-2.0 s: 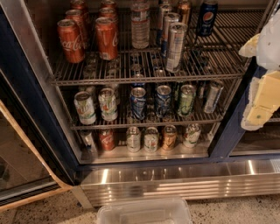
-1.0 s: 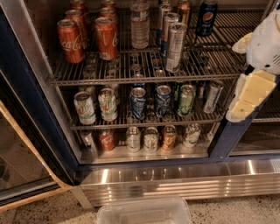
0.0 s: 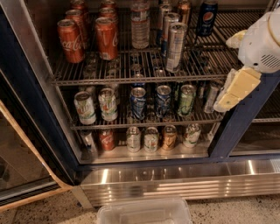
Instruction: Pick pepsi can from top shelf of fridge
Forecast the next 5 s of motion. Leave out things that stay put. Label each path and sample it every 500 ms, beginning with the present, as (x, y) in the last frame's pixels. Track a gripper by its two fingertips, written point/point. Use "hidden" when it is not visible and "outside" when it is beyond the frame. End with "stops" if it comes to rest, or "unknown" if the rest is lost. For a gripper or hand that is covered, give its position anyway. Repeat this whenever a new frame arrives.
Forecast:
robot gripper with yellow fingers: (217, 109)/(227, 43) (204, 98)/(220, 35) (197, 91)/(214, 28) (193, 84)/(219, 24) (185, 73)/(224, 20) (184, 67)/(226, 13) (181, 64)/(226, 13) (179, 57)/(229, 15) (182, 48)/(227, 19) (192, 41)/(218, 25) (194, 37)/(219, 24)

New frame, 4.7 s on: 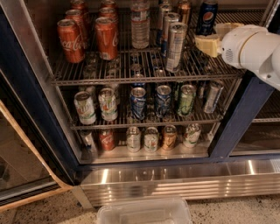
robot gripper with yellow fingers: (196, 39)/(215, 27) (193, 36)/(221, 22) (190, 34)/(226, 17) (198, 30)/(232, 18) (203, 28)/(231, 19) (204, 26)/(231, 18) (201, 21)/(228, 14) (199, 16)/(224, 10) (198, 16)/(223, 9) (198, 16)/(222, 9) (196, 16)/(223, 9)

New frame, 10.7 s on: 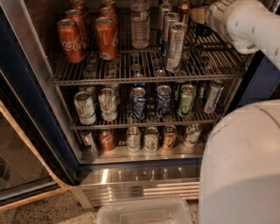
blue Pepsi can: (207, 18) (207, 18) (208, 18) (209, 18) (209, 16) (210, 16) (208, 16) (209, 16) (209, 16) (210, 15) (213, 13)
robot gripper with yellow fingers: (191, 14)/(219, 6) (193, 14)/(219, 7) (196, 14)/(219, 8) (198, 12)/(220, 8) (200, 10)/(221, 7) (200, 9)/(221, 6) (198, 9)/(219, 6) (200, 8)/(220, 6) (201, 8)/(220, 6) (201, 7)/(221, 5) (203, 4)/(223, 1)

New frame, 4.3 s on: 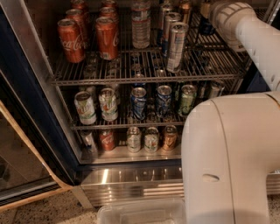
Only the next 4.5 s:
blue Pepsi can: (209, 16) (212, 14) (214, 11) (216, 11) (219, 18) (222, 23) (221, 27) (222, 36) (224, 44) (223, 46)
robot gripper with yellow fingers: (201, 8)/(220, 6) (203, 5)/(222, 3) (204, 2)/(224, 1) (206, 2)/(226, 1) (209, 7)/(230, 3) (212, 10)/(233, 5) (210, 14)/(232, 9) (211, 22)/(233, 17) (213, 29)/(236, 23) (213, 31)/(236, 25)

